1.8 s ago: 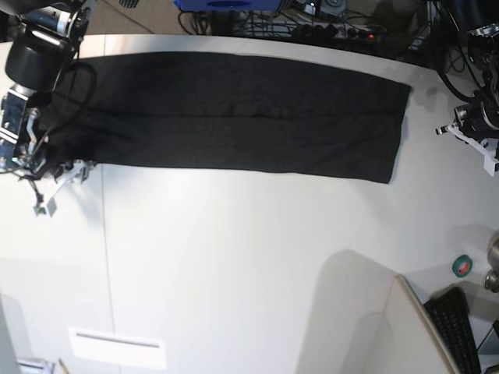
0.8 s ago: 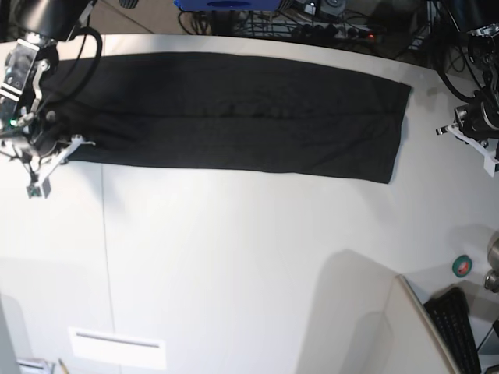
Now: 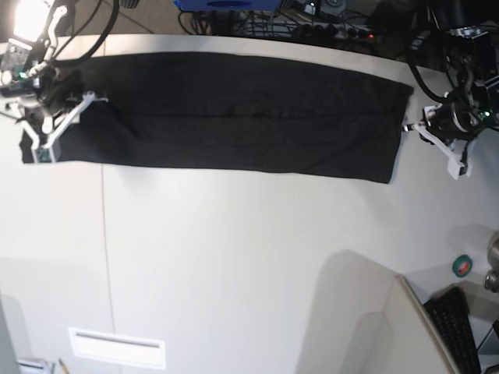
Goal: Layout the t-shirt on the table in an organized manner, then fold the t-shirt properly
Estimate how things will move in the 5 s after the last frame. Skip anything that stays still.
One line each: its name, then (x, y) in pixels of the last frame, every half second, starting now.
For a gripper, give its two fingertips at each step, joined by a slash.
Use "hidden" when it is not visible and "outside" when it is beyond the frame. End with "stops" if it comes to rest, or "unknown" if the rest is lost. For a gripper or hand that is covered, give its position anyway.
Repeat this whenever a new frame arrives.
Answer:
black t-shirt with colorful print: (218, 115) (218, 115) (210, 126) (201, 136) (200, 138) (200, 138) (201, 137) (224, 138) (214, 137) (187, 137) (181, 136)
robot's left gripper: (421, 137)/(421, 137) (373, 146)/(373, 146) (357, 168)/(357, 168) (400, 198)/(400, 198) (406, 153)/(370, 149) (387, 160)/(352, 153) (368, 153)/(360, 152) (402, 158)/(400, 158) (372, 165)/(369, 164) (256, 149)/(253, 147) (237, 144)/(234, 142)
robot's right gripper: (77, 126)/(67, 126) (54, 136)/(54, 135) (40, 150)/(40, 150) (23, 176)/(23, 176) (24, 182)/(24, 182) (26, 179)/(26, 179) stops

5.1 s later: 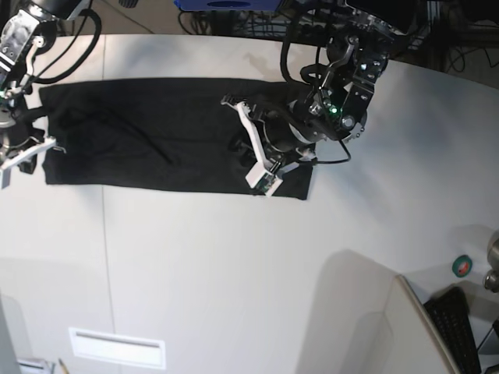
robot's left gripper: (233, 149)/(230, 147) (230, 149)/(227, 147) (199, 146)/(166, 109) (250, 145)/(250, 145) (211, 95)/(211, 94) (254, 141)/(254, 141) (246, 158)/(246, 158) (182, 187)/(182, 187) (223, 160)/(222, 159) (184, 177)/(183, 177) (224, 131)/(223, 131)

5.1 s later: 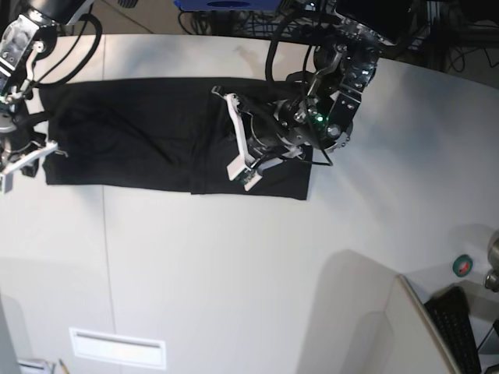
robot's left gripper: (226, 131)/(225, 131) (390, 150)/(390, 151) (431, 141)/(430, 141) (433, 134)/(433, 134) (434, 134)/(433, 134) (433, 135)/(433, 135) (409, 142)/(409, 142) (360, 148)/(360, 148) (318, 149)/(317, 149) (308, 154)/(308, 154) (298, 153)/(298, 153)
robot's right gripper: (29, 179)/(29, 179) (174, 126)/(150, 132) (211, 111)/(185, 117) (221, 105)/(210, 108) (200, 105)/(199, 105) (192, 95)/(191, 95) (78, 159)/(59, 157) (56, 152)/(40, 143) (70, 146)/(53, 137) (80, 143)/(65, 133) (94, 141)/(78, 133)

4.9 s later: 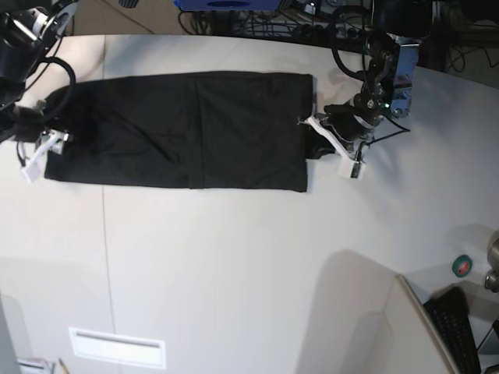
black t-shirt with colorful print: (182, 131) (180, 132) (148, 140) (157, 136) (163, 133) (166, 131) (168, 130) stops
robot's left gripper: (305, 154)/(304, 154) (292, 160)/(292, 160) (239, 161)/(239, 161) (225, 157)/(225, 157) (212, 159)/(212, 159) (225, 165)/(225, 165) (316, 158)/(316, 157) (348, 135)/(348, 135) (348, 135)/(348, 135) (349, 136)/(349, 136) (373, 143)/(373, 143)
robot's right gripper: (91, 139)/(76, 131) (77, 138)/(74, 137) (60, 171)/(56, 172) (99, 167)/(93, 169) (155, 149)/(150, 153) (171, 144)/(166, 147) (176, 127)/(171, 131) (177, 142)/(172, 145) (198, 135)/(185, 145) (209, 142)/(186, 159) (146, 128)/(146, 128)

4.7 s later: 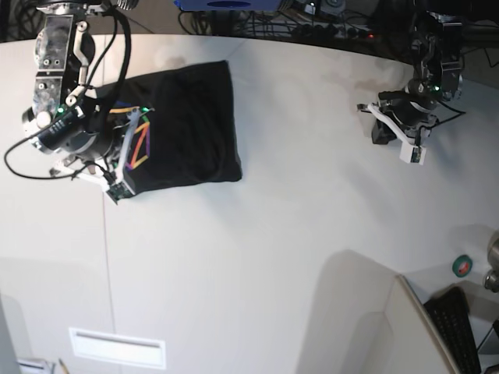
robot's left gripper: (371, 143)/(371, 143) (373, 143)/(373, 143) (373, 143)/(373, 143) (373, 143)/(373, 143) (373, 142)/(373, 142) (336, 142)/(336, 142) (327, 140)/(327, 140) (320, 146)/(320, 146) (295, 152)/(262, 144) (246, 135)/(210, 122) (215, 125)/(212, 124)
robot's right gripper: (132, 162)/(132, 162) (191, 108)/(191, 108) (170, 151)/(170, 151) (199, 152)/(198, 152) (219, 169)/(219, 169) (222, 106)/(222, 107) (202, 116)/(201, 116) (244, 108)/(244, 108) (109, 164)/(108, 164) (68, 157)/(67, 157) (38, 142)/(37, 142)

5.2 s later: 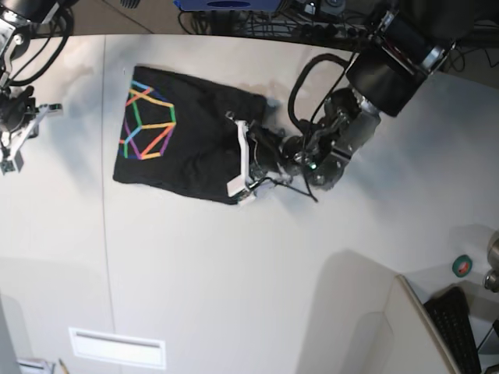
black t-shirt with colorful print: (188, 135) (195, 130) (190, 122) (183, 114) (186, 112) (186, 113) (186, 119) stops
robot's left gripper: (229, 146)/(226, 142) (224, 170)/(225, 166) (176, 159)/(178, 155) (175, 154)/(177, 150) (184, 153)/(186, 149) (182, 162)/(188, 149) (164, 195)/(181, 162) (184, 201)/(184, 201) (308, 81)/(308, 81) (308, 4)/(308, 4) outside
robot's right gripper: (34, 139)/(34, 139) (20, 131)/(20, 131) (28, 125)/(27, 125) (28, 125)/(27, 125) (28, 125)/(27, 125) (28, 126)/(27, 126) (28, 128)/(28, 128) (18, 119)/(18, 119) (7, 18)/(7, 19) outside outside

